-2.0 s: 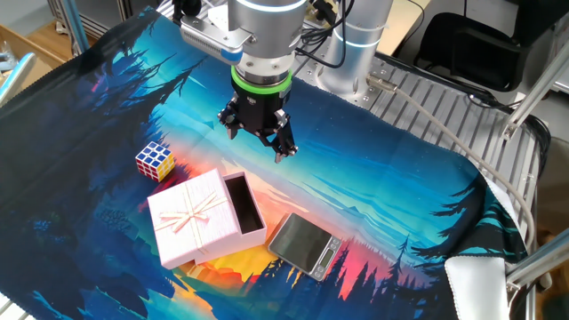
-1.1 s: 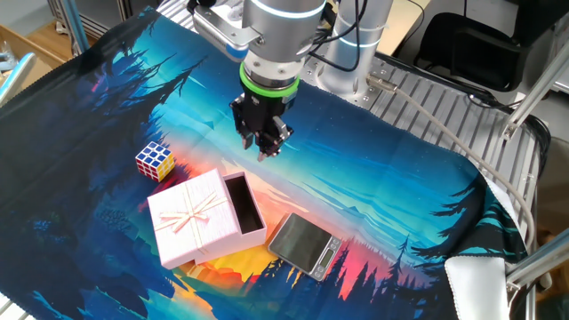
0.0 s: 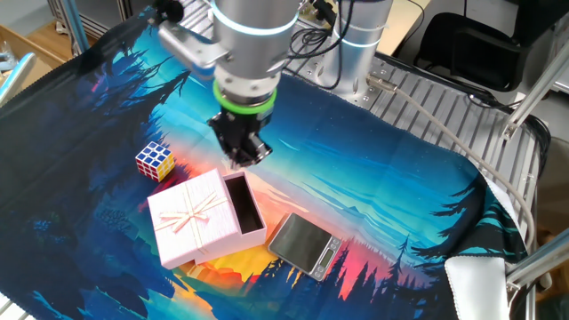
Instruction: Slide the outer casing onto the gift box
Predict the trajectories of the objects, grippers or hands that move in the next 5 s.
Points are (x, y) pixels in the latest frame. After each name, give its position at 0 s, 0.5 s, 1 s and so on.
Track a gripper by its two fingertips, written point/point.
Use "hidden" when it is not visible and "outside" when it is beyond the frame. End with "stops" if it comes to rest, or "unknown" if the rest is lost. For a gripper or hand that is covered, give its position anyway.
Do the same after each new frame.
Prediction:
gripper: (234, 168)/(234, 168) (211, 180)/(211, 180) (189, 190)/(189, 190) (192, 193)/(192, 193) (192, 194)/(192, 194) (191, 195)/(191, 195) (191, 194)/(191, 194) (181, 203)/(181, 203) (152, 223)/(152, 223) (136, 231)/(136, 231) (135, 247)/(135, 247)

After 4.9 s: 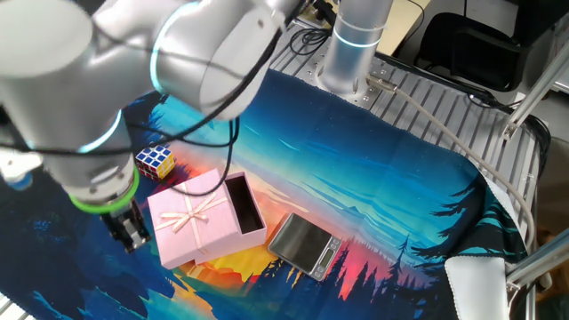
pink gift box lid with bow: (193, 218) (193, 218) (193, 218) (193, 218) (193, 218) (193, 218) (193, 218) (193, 218) (195, 217) (205, 214) (220, 210)
gripper: (135, 244)/(135, 244) (140, 255)/(140, 255) (135, 259)/(135, 259) (137, 256)/(137, 256) (146, 248)/(146, 248) (145, 246)/(145, 246) (143, 243)/(143, 243) (147, 238)/(147, 238) (155, 236)/(155, 236) (167, 231)/(167, 231) (182, 222)/(182, 222)

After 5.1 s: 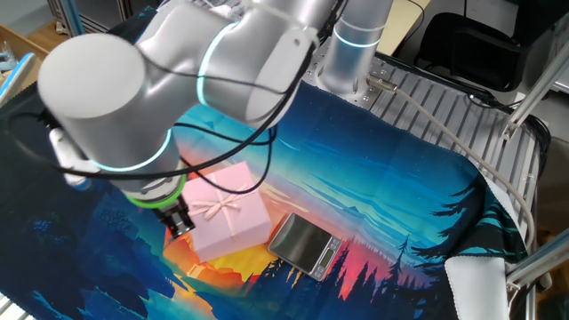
gripper: (184, 220)/(184, 220) (189, 216)/(189, 216) (185, 215)/(185, 215) (183, 216)/(183, 216) (182, 219)/(182, 219) (185, 217)/(185, 217) (204, 209)/(204, 209) (243, 190)/(243, 190) (255, 185)/(255, 185) (254, 193)/(254, 193) (256, 200)/(256, 200)

